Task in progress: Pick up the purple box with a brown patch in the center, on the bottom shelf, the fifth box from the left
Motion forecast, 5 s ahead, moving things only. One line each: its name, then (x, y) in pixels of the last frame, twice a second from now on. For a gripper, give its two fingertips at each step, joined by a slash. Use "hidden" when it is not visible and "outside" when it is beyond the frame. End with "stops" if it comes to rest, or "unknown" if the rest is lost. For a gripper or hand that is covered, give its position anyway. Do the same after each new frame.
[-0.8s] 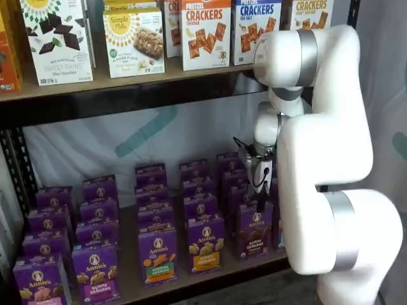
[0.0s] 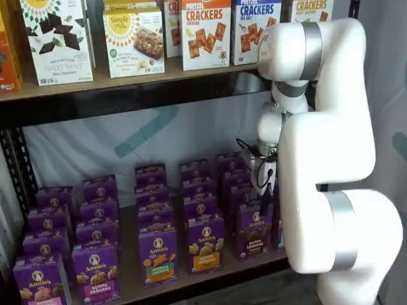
purple box with brown patch: (254, 231) (254, 231) (254, 231) (254, 231) (254, 231) (254, 231) (254, 231) (255, 232) (256, 234) (256, 236) (252, 238)
robot gripper: (263, 215)/(258, 207) (262, 214)/(256, 205) (261, 213)/(255, 203) (263, 215)/(255, 204) (262, 220)/(254, 208) (262, 223)/(254, 212) (260, 223)/(255, 214) (259, 222)/(256, 216) (259, 222)/(256, 215) (260, 223)/(256, 216) (257, 227)/(254, 220)

